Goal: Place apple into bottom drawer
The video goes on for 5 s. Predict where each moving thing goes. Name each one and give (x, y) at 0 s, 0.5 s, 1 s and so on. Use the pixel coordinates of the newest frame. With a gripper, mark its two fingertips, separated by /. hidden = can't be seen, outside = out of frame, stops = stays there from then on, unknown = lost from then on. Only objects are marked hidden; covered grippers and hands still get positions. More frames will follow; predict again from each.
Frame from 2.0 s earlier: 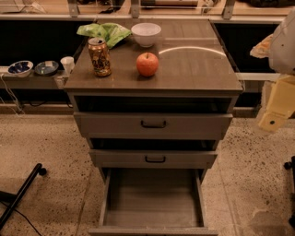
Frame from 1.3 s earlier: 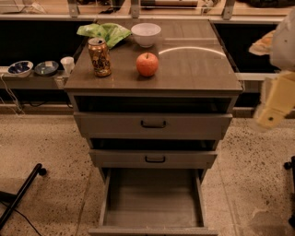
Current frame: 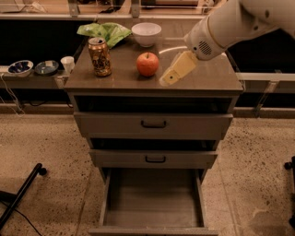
red apple: (147, 65) (147, 65) (147, 65) (147, 65) (147, 65) (146, 64) (139, 62) (138, 64) (145, 84) (158, 94) (155, 110)
robot gripper: (162, 83)/(184, 39) (154, 80)/(177, 35) (147, 76)/(171, 37) (139, 73)/(164, 42) (134, 76)/(158, 51) (136, 70)/(154, 53) (130, 65)/(146, 52) (131, 70)/(145, 52) (139, 94)/(149, 71) (152, 104)/(164, 82) (149, 119)/(161, 98)

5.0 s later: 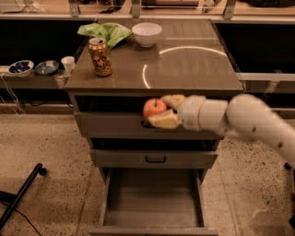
red apple: (155, 110) (164, 141) (166, 147) (172, 158) (172, 162) (175, 173) (178, 184) (175, 191) (172, 197) (166, 200) (159, 204)
robot gripper: (149, 119)/(161, 98) (158, 149)/(171, 131) (161, 157)/(173, 138) (168, 167)/(176, 149) (170, 171)/(177, 152) (173, 182)/(178, 162) (177, 193)/(179, 174) (174, 199)/(176, 180) (171, 205)/(172, 187) (165, 208)/(167, 190) (158, 212)/(161, 194)

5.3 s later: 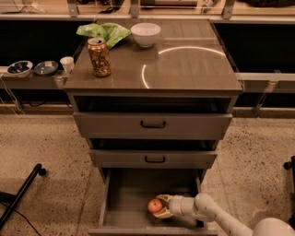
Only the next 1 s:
robot gripper: (153, 214)/(157, 197) (153, 214)/(158, 192) (155, 222)/(162, 187)

